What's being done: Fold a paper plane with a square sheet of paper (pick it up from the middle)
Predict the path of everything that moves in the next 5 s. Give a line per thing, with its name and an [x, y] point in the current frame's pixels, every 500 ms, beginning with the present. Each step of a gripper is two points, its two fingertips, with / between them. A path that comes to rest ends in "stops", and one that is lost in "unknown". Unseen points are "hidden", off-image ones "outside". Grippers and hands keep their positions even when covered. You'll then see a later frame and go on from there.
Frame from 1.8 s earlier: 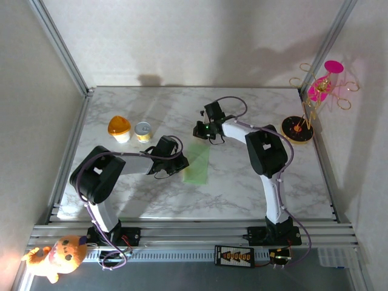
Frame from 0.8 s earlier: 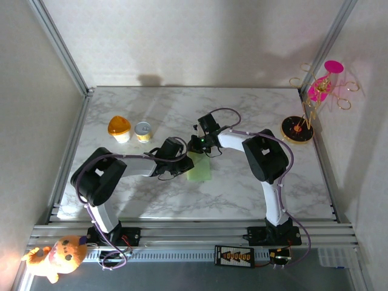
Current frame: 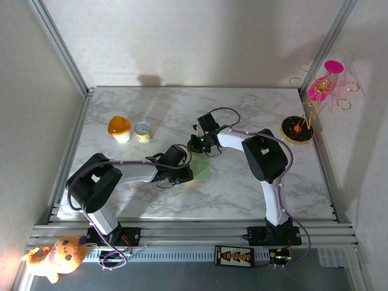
robot's left gripper: [190, 178]/[192, 178] [186, 166]/[190, 164] [193, 154]/[197, 153] [188, 151]/[191, 149] [189, 148]/[194, 145] [189, 154]/[192, 152] [189, 154]/[192, 152] [189, 154]/[192, 152] [189, 154]/[192, 152] [189, 144]/[193, 142] [189, 149]/[191, 147]
robot's right gripper: [189, 150]/[189, 150] [189, 144]/[191, 145] [211, 144]/[217, 147] [212, 145]/[220, 149] [210, 154]/[217, 160] [206, 159]/[212, 164] [203, 165]/[209, 169] [202, 166]/[206, 170] [203, 164]/[204, 166] stops

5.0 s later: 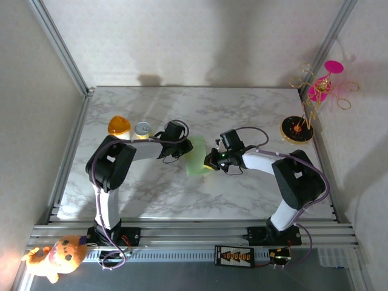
robot's left gripper: [189, 149]/[191, 147] [189, 149]/[191, 148] [186, 143]/[188, 142] [187, 143]/[188, 143] [187, 143]/[188, 143] [187, 143]/[188, 143] [187, 143]/[188, 143] [187, 143]/[188, 143] [187, 143]/[188, 143] [185, 143]/[187, 142] [172, 139]/[175, 137]
robot's right gripper: [204, 165]/[204, 165] [194, 158]/[195, 159] [195, 157]/[195, 157] [194, 157]/[194, 157] [193, 156]/[193, 156] [193, 156]/[193, 156] [193, 156]/[193, 157] [193, 155]/[193, 156] [193, 156]/[193, 156] [191, 155]/[194, 156] [188, 153]/[194, 156]

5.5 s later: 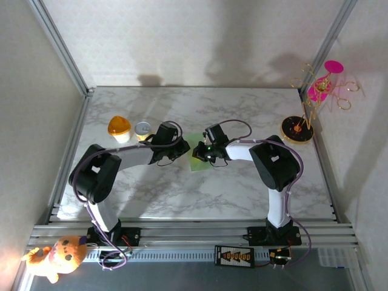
robot's left gripper: [188, 149]/[189, 148] [190, 152]/[191, 152] [190, 153]/[190, 153] [190, 153]/[190, 153] [190, 152]/[191, 152] [194, 161]/[196, 160] [194, 164]/[195, 164] stops
robot's right gripper: [193, 156]/[194, 157] [193, 156]/[194, 157] [193, 156]/[194, 156] [198, 154]/[198, 154] [200, 155]/[200, 155] [200, 155]/[200, 155] [200, 155]/[200, 155] [200, 155]/[200, 155] [200, 155]/[200, 155] [198, 159]/[199, 159] [209, 153]/[209, 153]

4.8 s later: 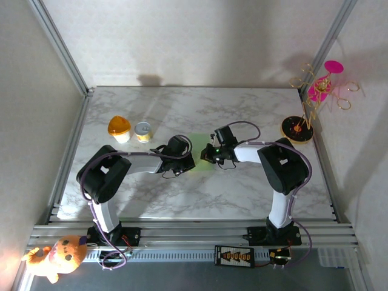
robot's left gripper: [193, 166]/[193, 166] [193, 166]/[193, 166] [193, 166]/[193, 166] [193, 165]/[193, 165] [193, 166]/[193, 166] [199, 158]/[200, 157] [198, 162]/[199, 162] [194, 166]/[194, 166] [187, 174]/[187, 174] [193, 161]/[193, 161] [191, 164]/[191, 164]
robot's right gripper: [202, 158]/[202, 158] [214, 146]/[214, 146] [201, 154]/[201, 154] [216, 144]/[216, 144] [201, 152]/[201, 152] [202, 154]/[202, 154] [202, 154]/[202, 154] [201, 154]/[202, 154] [201, 154]/[202, 154] [201, 154]/[201, 154] [200, 150]/[200, 150]

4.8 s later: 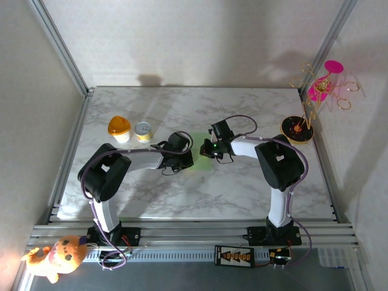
robot's left gripper: [191, 164]/[191, 164] [191, 164]/[191, 164] [190, 164]/[190, 164] [191, 164]/[191, 164] [194, 151]/[198, 149] [193, 150]/[194, 149] [191, 152]/[192, 151] [191, 151]/[192, 151] [191, 151]/[192, 151] [191, 151]/[193, 151] [177, 138]/[183, 133]
robot's right gripper: [201, 153]/[201, 153] [196, 151]/[196, 151] [197, 156]/[197, 156] [216, 144]/[217, 145] [214, 145]/[220, 149] [208, 149]/[214, 154] [205, 150]/[209, 155] [203, 151]/[207, 155] [200, 150]/[203, 153] [200, 152]/[202, 153] [201, 144]/[201, 144]

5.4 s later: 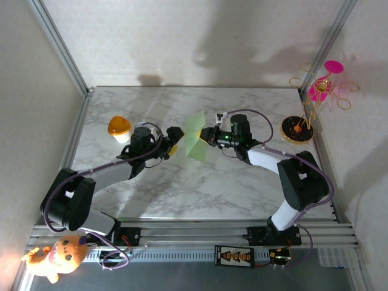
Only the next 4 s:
light green paper: [195, 136] [192, 133] [192, 131] [194, 133] [178, 130] [169, 130] [166, 149] stops
robot's left gripper: [177, 146]/[185, 134] [186, 141]/[190, 131] [189, 138]/[191, 132] [189, 136]/[189, 135] [178, 133]/[179, 133] [168, 136]/[168, 136] [180, 149]/[188, 149] [154, 140]/[168, 132] [125, 147]/[140, 133]
robot's right gripper: [197, 135]/[198, 135] [195, 130]/[195, 131] [196, 130]/[196, 130] [200, 129]/[202, 132] [215, 124]/[225, 130] [222, 123]/[235, 131] [227, 126]/[241, 135] [202, 136]/[213, 141] [158, 150]/[167, 151]

